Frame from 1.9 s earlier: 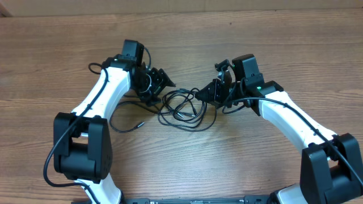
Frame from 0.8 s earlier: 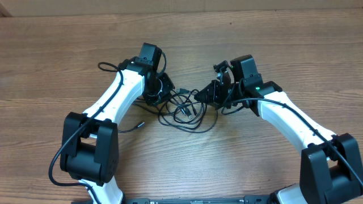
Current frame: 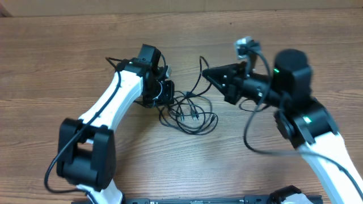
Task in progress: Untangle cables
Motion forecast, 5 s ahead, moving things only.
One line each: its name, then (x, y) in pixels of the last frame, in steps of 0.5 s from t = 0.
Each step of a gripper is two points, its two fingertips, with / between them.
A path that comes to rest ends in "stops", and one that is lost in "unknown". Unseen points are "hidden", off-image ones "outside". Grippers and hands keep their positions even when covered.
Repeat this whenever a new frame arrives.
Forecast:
black cable with silver plugs: (187, 115) (178, 119) (168, 125) (164, 127) (164, 127) (164, 127) (164, 126) (164, 126) (164, 126) (165, 125) (172, 117)
thin black USB cable: (177, 97) (183, 98) (180, 110) (179, 115) stops
robot's left gripper: (172, 102)/(172, 102) (167, 100)/(167, 100) (164, 100)/(164, 100) stops
robot's right gripper: (206, 72)/(206, 72) (244, 85)/(244, 85) (244, 87)/(250, 79) (214, 96)/(222, 92) (183, 116)/(188, 114) (177, 110)/(182, 108) (180, 115)/(186, 114) (180, 113)/(185, 113) (181, 114)/(186, 114) (180, 115)/(180, 115) (184, 101)/(184, 101)

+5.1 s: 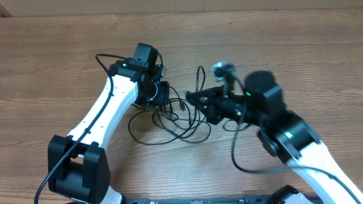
black cable with silver plugs: (174, 115) (184, 117) (192, 119) (188, 126) (185, 131) (183, 131) (181, 131) (181, 131) (181, 131) (178, 121) (189, 108)
thin black USB cable: (179, 115) (179, 115) (178, 115) (176, 114) (174, 113) (168, 113) (162, 112) stops
robot's left gripper: (164, 101)/(164, 101) (163, 103)/(164, 103) (162, 99)/(167, 99) (159, 96)/(172, 94) (155, 95)/(175, 90) (133, 95)/(156, 83) (124, 97)/(146, 83) stops
robot's right gripper: (189, 97)/(189, 97) (230, 89)/(230, 89) (231, 115)/(231, 115) (224, 123)/(224, 123) (222, 126)/(236, 125) (196, 99)/(215, 94) (181, 108)/(193, 100) (179, 105)/(186, 97) (177, 103)/(184, 96) (180, 96)/(180, 96) (193, 75)/(193, 75)

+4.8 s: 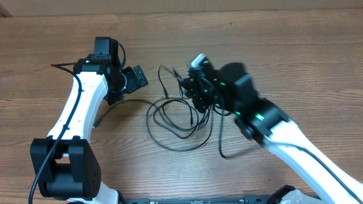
black cable with silver plugs: (181, 111) (200, 103) (218, 98) (235, 102) (242, 102) (242, 102) (243, 103) (245, 104) (255, 105) (271, 106) (284, 106)
robot's right gripper: (183, 81)/(183, 81) (204, 73)/(204, 73) (265, 49)/(266, 49) (323, 60)/(326, 61) (252, 89)/(269, 92) (228, 111)/(248, 109) (235, 117)/(250, 115) (231, 116)/(243, 115) (223, 117)/(233, 111) (254, 102)/(257, 101) (275, 98)/(292, 101)

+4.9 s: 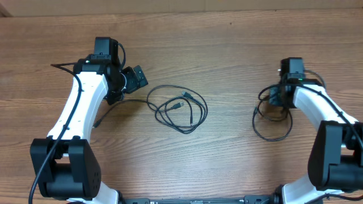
robot's right gripper: (279, 99)/(284, 100) (258, 88)/(286, 91) (226, 89)/(249, 93) (217, 90)/(237, 97) (206, 99)/(214, 101) (200, 107)/(209, 111) (205, 118)/(215, 123) (200, 113)/(213, 120) (204, 115)/(212, 121) (204, 116)/(209, 121) (201, 120)/(205, 123)

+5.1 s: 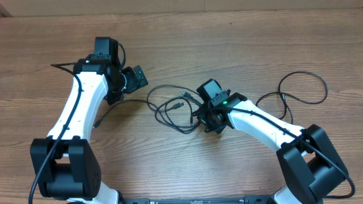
thin black USB cable: (161, 107) (161, 107) (161, 107) (161, 107) (161, 107) (165, 103) (184, 91) (214, 82) (211, 101) (202, 89) (202, 89)
robot's right gripper: (202, 119)/(206, 123) (203, 119)/(206, 122) (203, 120)/(206, 123) (204, 120)/(206, 122) (203, 121)/(203, 121) (198, 107)/(198, 107) (203, 72)/(203, 72) (249, 50)/(249, 50) (307, 47)/(307, 47) (226, 62)/(258, 63) (189, 101)/(213, 94)

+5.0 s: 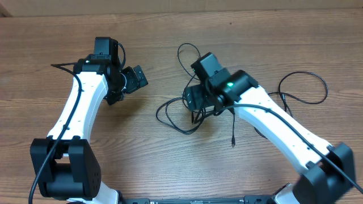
thin black USB cable: (202, 89) (202, 89) (202, 89) (203, 89) (207, 86) (215, 84) (222, 83) (223, 83) stops
robot's right gripper: (189, 101)/(213, 94) (191, 113)/(202, 106) (191, 112)/(199, 107) (192, 113)/(198, 109) (208, 104)/(208, 104) (220, 95)/(220, 95) (257, 96)/(257, 96) (232, 80)/(249, 83) (206, 66)/(227, 64) (206, 66)/(226, 64) (217, 70)/(217, 70)

